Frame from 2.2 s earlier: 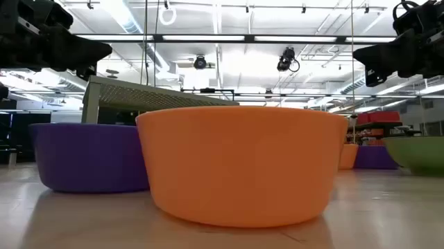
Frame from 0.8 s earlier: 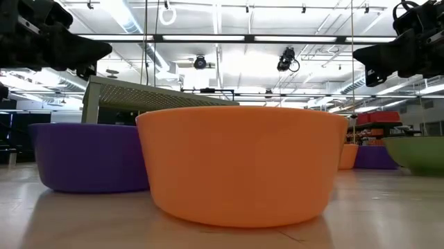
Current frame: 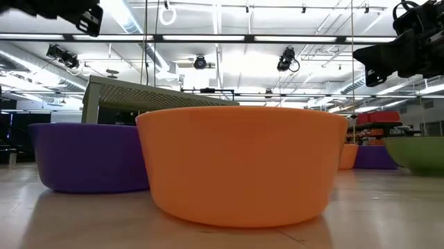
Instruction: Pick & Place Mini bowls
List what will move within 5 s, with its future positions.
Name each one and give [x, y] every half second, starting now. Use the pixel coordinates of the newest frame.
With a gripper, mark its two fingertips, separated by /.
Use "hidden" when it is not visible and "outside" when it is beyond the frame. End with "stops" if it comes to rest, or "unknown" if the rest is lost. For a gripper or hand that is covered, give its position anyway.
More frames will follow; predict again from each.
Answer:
purple bowl: [99, 158] [99, 158] [99, 158] [108, 158] [109, 158] [109, 158] [106, 157] [112, 124] [121, 80] [124, 61] [119, 81]
robot's left gripper: [98, 1]/[97, 0] [23, 25]/[8, 20] [70, 110]/[5, 96] [87, 144]/[64, 144] [85, 123]/[83, 123] [85, 129]/[36, 120] [70, 143]/[61, 143] [71, 43]/[70, 42] [144, 23]/[144, 23] [130, 52]/[130, 52] [125, 78]/[125, 77]

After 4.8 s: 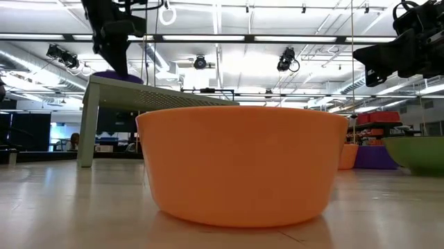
green bowl: hidden hidden hidden hidden hidden hidden hidden [230, 51] [212, 67] [190, 86] [186, 91]
robot's left gripper: [124, 77]/[125, 77] [126, 77]/[127, 76] [144, 21]/[144, 8] [183, 2]/outside [190, 111]/[167, 112] [203, 130]/[181, 138] [194, 134]/[188, 136] [209, 48]/[208, 49] [199, 41]/[199, 41] [189, 76]/[189, 76] [186, 82]/[186, 82]

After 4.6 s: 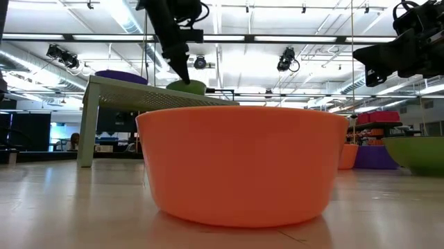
orange bowl: [241, 165] [241, 165] [241, 165] [241, 165] [241, 165] [241, 165] [241, 165] [241, 152] [236, 91] [225, 47] [186, 71]
robot's left gripper: [187, 80]/[187, 80] [186, 82]/[186, 82] [186, 82]/[187, 83] [195, 47]/[194, 44] [179, 13]/[163, 4] [215, 72]/[160, 61] [205, 109]/[171, 109] [192, 124]/[169, 128] [186, 128]/[184, 129] outside [187, 54]/[187, 54]

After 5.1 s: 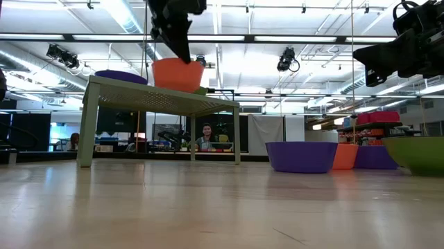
orange bowl: [178, 75] [175, 78] [172, 81] stops
robot's left gripper: [186, 60]/[186, 60] [180, 69]/[181, 69] [178, 65]/[183, 60] outside [75, 15]/[66, 1] [50, 43]/[15, 19] [55, 49]/[16, 18] [112, 36]/[95, 15] [130, 48]/[117, 27] [127, 51]/[112, 28] [135, 59]/[124, 41]
robot's right gripper: [356, 53]/[355, 54] [356, 53]/[355, 54] [356, 53]/[355, 54] [356, 52]/[355, 54] [356, 52]/[355, 54] [356, 53]/[355, 54] outside/[362, 2] [315, 27]/[314, 29] [308, 98]/[298, 106] [316, 144]/[308, 145] [315, 144]/[314, 144]

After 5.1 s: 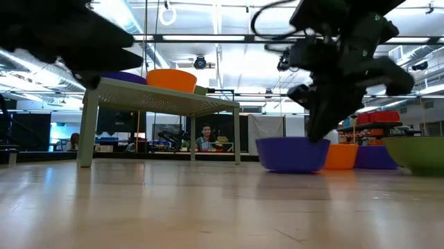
purple bowl: [293, 154] [256, 110] [236, 101] [222, 106] [206, 83] [157, 16] [116, 27] [118, 59] [122, 71] [123, 80] [123, 80]
robot's left gripper: [143, 62]/[133, 44] [203, 46]/[194, 30] [210, 76]/[202, 67] [205, 88]/[200, 84] [195, 62]/[195, 61] outside [121, 16]/[121, 16] [127, 49]/[127, 49] [132, 67]/[133, 67] [129, 70]/[131, 69] [119, 45]/[122, 40]
robot's right gripper: [312, 139]/[312, 139] [282, 76]/[282, 76] [265, 88]/[265, 88] [264, 83]/[264, 84] [249, 7]/[241, 10] [303, 48]/[288, 52] [292, 40]/[284, 43] [283, 38]/[276, 40] [283, 41]/[276, 44] [283, 41]/[276, 44] [281, 64]/[275, 65]

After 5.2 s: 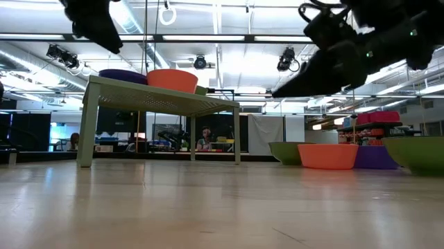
green bowl: [429, 156] [429, 156] [429, 156] [377, 114] [325, 72] [212, 7] [188, 36] [190, 65] [190, 72] [189, 78] [188, 82]
robot's left gripper: [117, 51]/[120, 46] [113, 41]/[103, 25] [114, 52]/[105, 40] [121, 56]/[115, 45] [121, 56]/[115, 44] stops
robot's right gripper: [275, 94]/[273, 94] [339, 87]/[337, 91] [407, 134]/[408, 136] [408, 149]/[408, 149] [376, 73]/[375, 74] outside [199, 47]/[199, 47] [197, 63]/[197, 63] [196, 76]/[196, 76] stops

